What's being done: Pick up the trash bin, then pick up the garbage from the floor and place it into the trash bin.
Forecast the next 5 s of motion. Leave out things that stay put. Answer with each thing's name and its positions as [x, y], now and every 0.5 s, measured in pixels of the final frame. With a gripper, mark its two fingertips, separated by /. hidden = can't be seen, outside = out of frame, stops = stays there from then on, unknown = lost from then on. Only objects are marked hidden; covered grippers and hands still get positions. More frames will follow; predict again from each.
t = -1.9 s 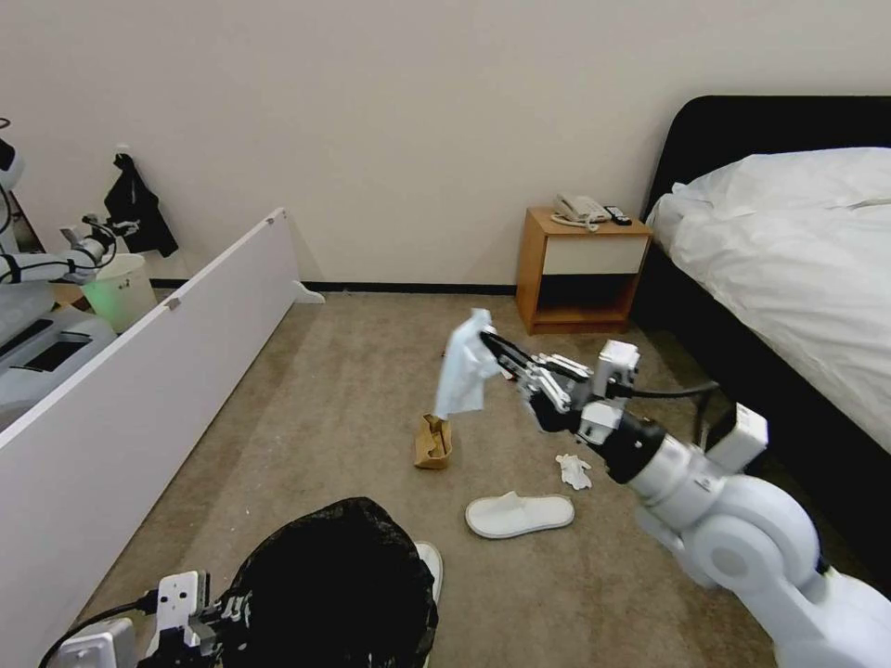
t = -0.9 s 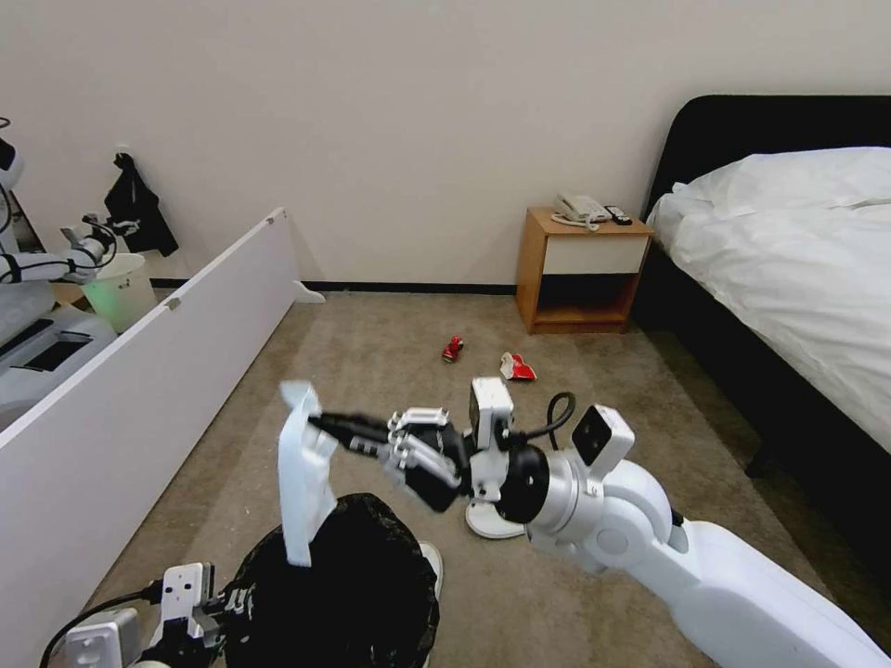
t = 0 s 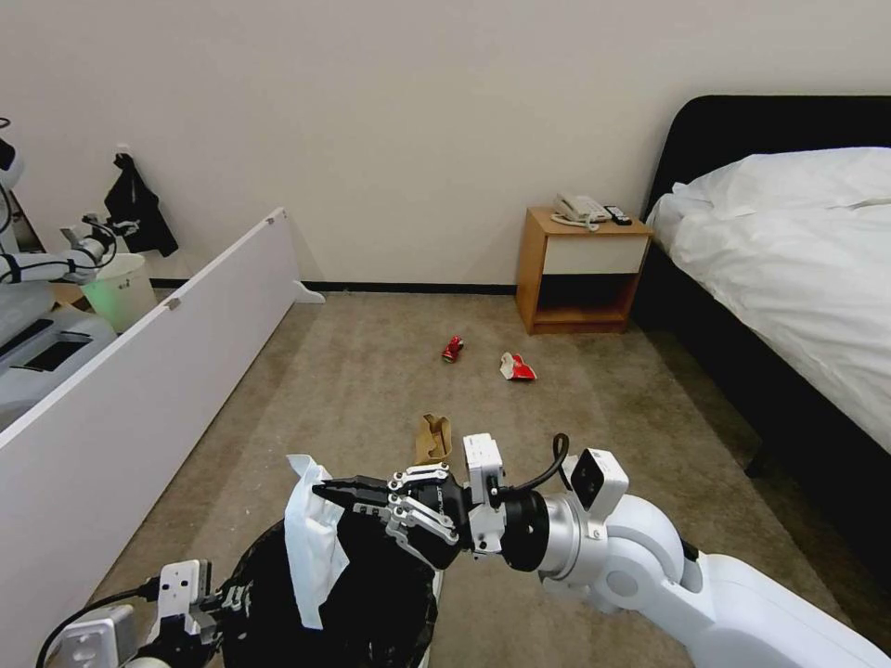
light blue face mask: [313, 540] [310, 525] [306, 558] [315, 562] [313, 557] [354, 635] [345, 654] [333, 651] [305, 644] [274, 636] [248, 630]
trash bin with black liner: [329, 591] [330, 594] [331, 596] [330, 594] [326, 597] [326, 597] [326, 597] [320, 591] [295, 587] [265, 579] [237, 575]
robot's left gripper: [249, 576]/[252, 575] [250, 580]/[253, 580] [251, 584]/[254, 583] [250, 584]/[254, 583] [244, 588]/[247, 587] [244, 588]/[247, 587] [245, 589]/[248, 588] [237, 579]/[240, 579] [212, 577]/[215, 576] [174, 570]/[178, 569] [144, 570]/[148, 569]
robot's right gripper: [326, 494]/[325, 494] [331, 481]/[324, 504] [339, 464]/[316, 533] [353, 459]/[321, 537] [360, 461]/[320, 532] [367, 489]/[328, 562] [374, 495]/[335, 567] [472, 419]/[428, 456] [558, 431]/[507, 457] [542, 473]/[494, 500] [494, 482]/[446, 507]

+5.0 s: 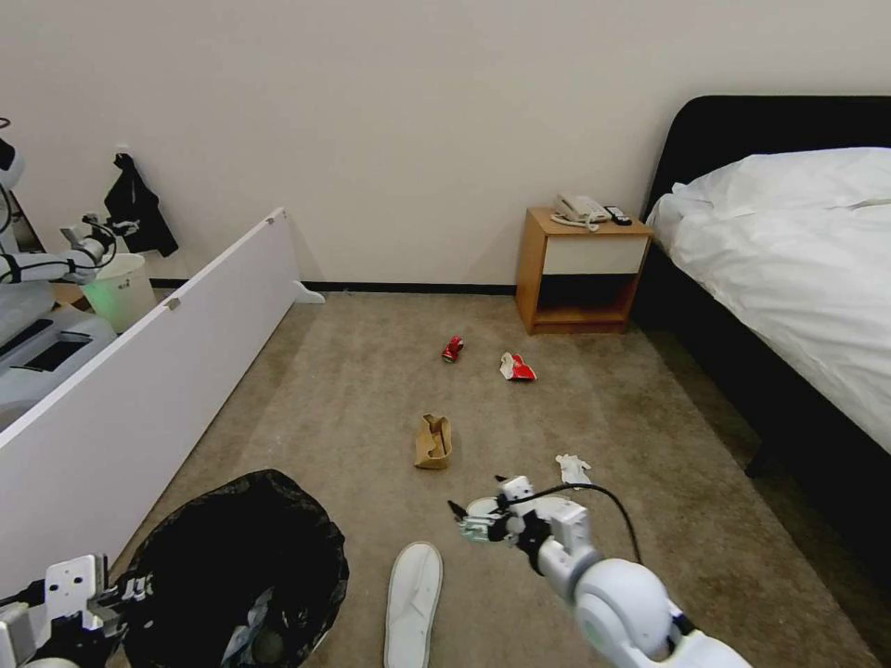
light blue face mask: [248, 630] [253, 639] [257, 640] [259, 641] [264, 642] [268, 642] [270, 645] [273, 648] stops
trash bin with black liner: [237, 575] [239, 583] [243, 583] [246, 584] [249, 585] [252, 587] [253, 590] [254, 594] [256, 596] stops
robot's left gripper: [144, 570]/[148, 569] [147, 579]/[151, 578] [154, 580]/[158, 578] [156, 580]/[160, 579] [160, 581]/[164, 580] [165, 583]/[169, 582] [164, 589]/[168, 588] [163, 597]/[167, 596] [161, 603]/[165, 602] [160, 606]/[164, 605] [168, 602]/[172, 601]
robot's right gripper: [494, 482]/[446, 507] [435, 509]/[387, 532] [431, 542]/[382, 566] [438, 562]/[390, 587] [444, 571]/[396, 590] [443, 567]/[396, 580] [440, 561]/[394, 571] [436, 573]/[390, 581] [447, 578]/[402, 586] [435, 582]/[413, 586] [425, 582]/[425, 582]

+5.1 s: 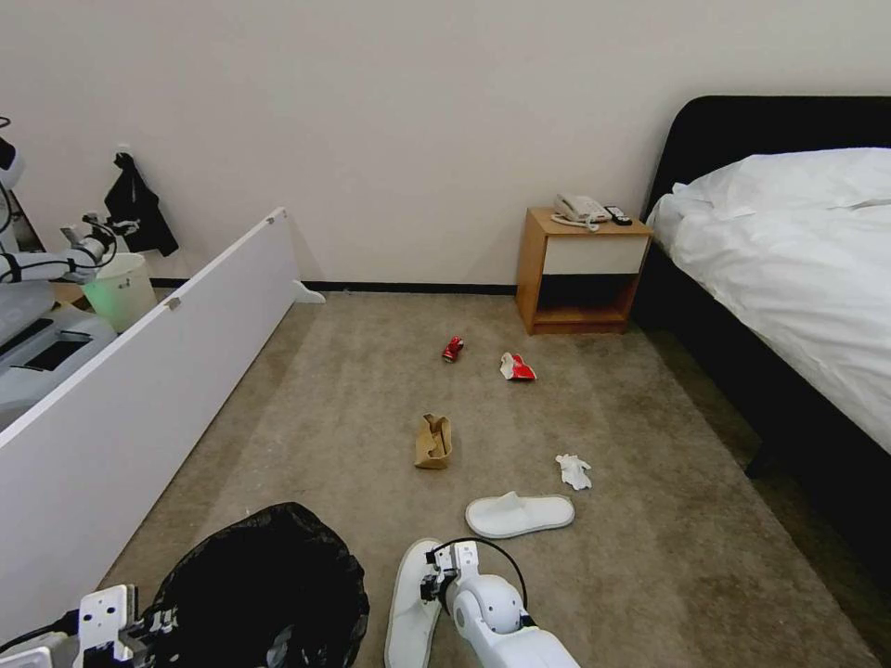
light blue face mask: [280, 650] [283, 650] [301, 650] [326, 657] [339, 634] [348, 603] [351, 587] [351, 588] [354, 603] [355, 605] hidden
trash bin with black liner: [262, 597] [265, 596] [281, 596] [302, 601] [318, 584] [333, 561] [335, 551] [333, 551] [334, 559] stops
white slipper: [415, 605] [437, 582] [489, 456] [488, 354] [432, 301] [362, 260] [323, 325] [319, 378] [323, 421] [327, 471] [326, 554]
robot's left gripper: [169, 602]/[173, 601] [172, 601]/[176, 600] [192, 596]/[195, 595] [219, 605]/[223, 604] [243, 592]/[246, 591] [258, 522]/[261, 521] [257, 506]/[261, 505] [256, 508]/[259, 508] [258, 522]/[261, 521] stops
robot's right gripper: [427, 582]/[427, 582] [439, 562]/[439, 562] [495, 448]/[495, 448] [516, 349]/[516, 350] [466, 266]/[465, 266] [391, 269]/[391, 269] [345, 336]/[344, 337] [348, 383]/[348, 383] [353, 412]/[353, 412] [356, 414]/[341, 440] [372, 407]/[336, 472]

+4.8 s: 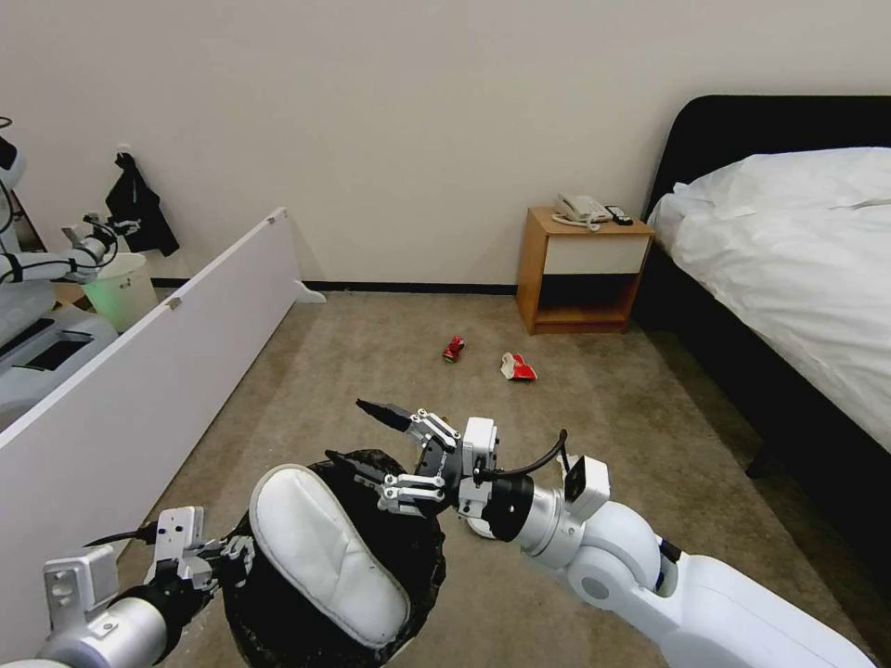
trash bin with black liner: [334, 562] [331, 562] [327, 565] [323, 572] [319, 578] [315, 581] [316, 576] stops
white slipper: [327, 554] [324, 555] [319, 560] [315, 570] [310, 579] [305, 584] [306, 576] stops
white slipper: [518, 515] [518, 515] [518, 515] [518, 515] [518, 515] [518, 515] [518, 515] [518, 516] [521, 529] [524, 543] [525, 559]
robot's left gripper: [258, 527]/[261, 527] [258, 532]/[261, 532] [252, 540]/[255, 539] [247, 544]/[251, 543] [242, 551]/[245, 550] [235, 562]/[238, 561] [236, 556]/[239, 555] stops
robot's right gripper: [365, 410]/[337, 460] [393, 392]/[351, 453] [490, 374]/[444, 411] [646, 425]/[586, 443] [729, 505]/[657, 510] [693, 572]/[625, 583] [682, 578]/[616, 588] [685, 582]/[618, 593] [682, 588]/[616, 599] [676, 614]/[612, 627] [672, 615]/[609, 629]

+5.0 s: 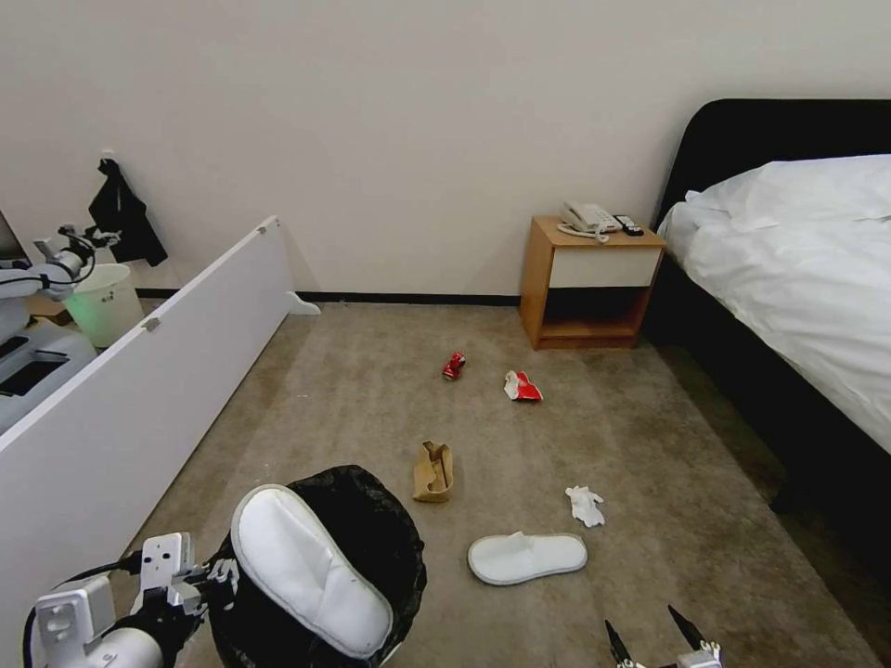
trash bin with black liner: [317, 572] [317, 571] [319, 568] [319, 568] [317, 570] [313, 574] [309, 577] [306, 581] stops
white slipper: [308, 571] [308, 569] [309, 566] [309, 565] [307, 567] [303, 573] [300, 580] [296, 586] stops
white slipper: [525, 558] [530, 579] [535, 606] [538, 619] stops
robot's left gripper: [238, 550]/[241, 549] [238, 548]/[241, 547] [239, 544]/[242, 544] [240, 542]/[243, 542] [237, 547]/[240, 546] [234, 554]/[237, 553] [228, 562]/[231, 561] [225, 567]/[229, 566] stops
robot's right gripper: [673, 615]/[609, 629] [673, 614]/[609, 628] [673, 612]/[609, 627] [669, 601]/[606, 618] [659, 589]/[599, 610] [681, 558]/[628, 584] [685, 539]/[646, 581] [665, 532]/[630, 576] [604, 555]/[574, 600] [578, 566]/[552, 611] [561, 567]/[535, 611]

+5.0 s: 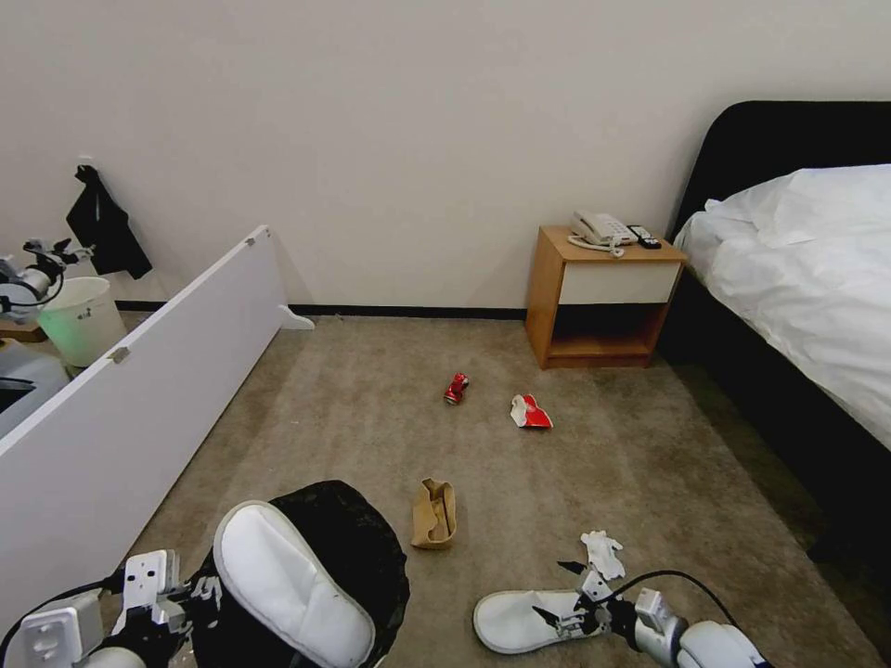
trash bin with black liner: [301, 582] [300, 581] [300, 581] [300, 581] [301, 582] [305, 583] [313, 589] [321, 591] stops
white slipper: [291, 586] [290, 586] [290, 586] [290, 586] [291, 586] [295, 589] [304, 595] [311, 597] [315, 597] stops
white slipper: [539, 621] [539, 621] [539, 621] [538, 621] [539, 622] [550, 606] [552, 514] [522, 389] [448, 319] [338, 350] [270, 422]
robot's left gripper: [219, 568]/[222, 567] [219, 567]/[222, 567] [218, 567]/[222, 566] [219, 569]/[222, 568] [220, 568]/[223, 567] [223, 572]/[227, 571] [236, 579]/[239, 579] [245, 582]/[248, 582] [247, 581]/[250, 580] [246, 575]/[250, 575] [246, 573]/[249, 572]
robot's right gripper: [561, 567]/[535, 611] [547, 579]/[522, 622] [540, 581]/[515, 623] [527, 590]/[511, 615] [530, 604]/[527, 608] [543, 598]/[543, 598] [570, 495]/[570, 495] [571, 352]/[571, 353] [502, 282]/[502, 283] [369, 353]/[370, 353] [324, 419]/[324, 420]

